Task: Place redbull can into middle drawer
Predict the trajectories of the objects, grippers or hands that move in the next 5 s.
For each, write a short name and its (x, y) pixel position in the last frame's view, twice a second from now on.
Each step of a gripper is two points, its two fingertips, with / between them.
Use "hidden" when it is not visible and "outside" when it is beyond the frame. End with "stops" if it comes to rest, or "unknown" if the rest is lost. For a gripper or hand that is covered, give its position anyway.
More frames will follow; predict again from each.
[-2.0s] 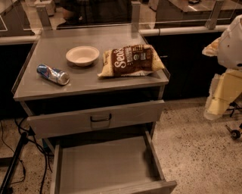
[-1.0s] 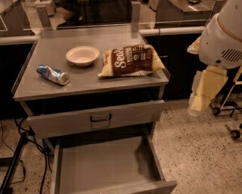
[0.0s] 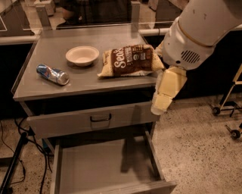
robot gripper with yellow fingers: (156, 113)/(155, 53) (146, 108)/(146, 52) (139, 100)/(140, 51) (133, 98)/(135, 50) (124, 93)/(126, 44) (111, 85)/(114, 37) (93, 77)/(99, 31) (89, 79)/(95, 33) (77, 80)/(84, 35) (71, 79)/(79, 35) (64, 80)/(73, 37)

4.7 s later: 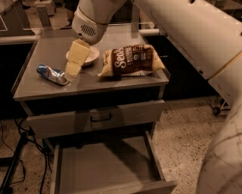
robot gripper with yellow fingers: (69, 79)/(78, 36) (62, 80)/(71, 38) (54, 81)/(64, 40) (50, 82)/(61, 43) (54, 83)/(66, 47) (57, 84)/(68, 49) (53, 84)/(65, 51) (49, 86)/(62, 54) (46, 90)/(59, 58) stops

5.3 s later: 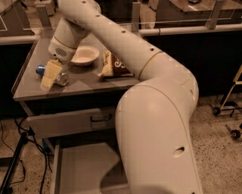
blue and silver Red Bull can: (52, 75) (45, 82) (40, 83) (40, 84) (43, 84) (44, 86) (44, 86) (45, 85) (44, 86) (44, 86) (45, 84)
robot gripper with yellow fingers: (45, 89)/(56, 64) (45, 87)/(52, 75) (46, 86)/(50, 79) (46, 84)/(50, 79) (48, 79)/(50, 75) (50, 74)/(52, 71) (51, 72)/(52, 70) (50, 74)/(53, 67) (47, 78)/(56, 57) (45, 81)/(58, 49) (44, 82)/(58, 47)

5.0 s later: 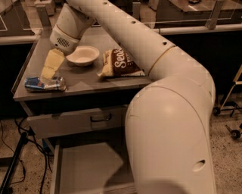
robot gripper with yellow fingers: (44, 82)/(58, 47) (38, 87)/(53, 52) (36, 90)/(51, 56) (36, 93)/(51, 60) (36, 97)/(51, 64) (37, 99)/(52, 67) (40, 99)/(53, 69) (44, 96)/(50, 80) (45, 95)/(50, 83) (45, 95)/(50, 83) (47, 94)/(52, 83)

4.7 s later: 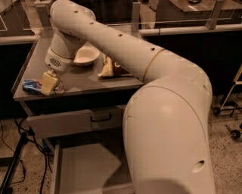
blue and silver Red Bull can: (43, 87) (46, 86) (49, 86) (54, 95) (57, 103) (61, 109) (73, 128) (81, 142) (81, 146) (82, 151) (83, 153)
robot gripper with yellow fingers: (45, 95)/(50, 83) (48, 94)/(54, 82) (51, 96)/(57, 83) (56, 106)/(62, 92) (60, 115)/(65, 101) (63, 121)/(69, 107) (74, 140)/(80, 126) (83, 153)/(88, 141) (82, 157)/(88, 144) (83, 162)/(89, 150) (84, 164)/(89, 152)

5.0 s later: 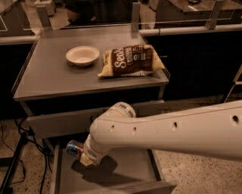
blue and silver Red Bull can: (83, 153) (89, 157) (95, 160) (100, 163) (106, 165) (109, 167) (111, 168) (111, 166) (111, 166) (111, 167) (111, 168)
robot gripper with yellow fingers: (84, 164)/(89, 152) (89, 168)/(95, 156) (95, 171)/(101, 160) (100, 173)/(106, 162) (105, 175)/(111, 165) (108, 177)/(114, 167) (109, 177)/(115, 167) (109, 174)/(115, 165) (109, 174)/(115, 165) (109, 176)/(115, 167) (109, 177)/(115, 168)

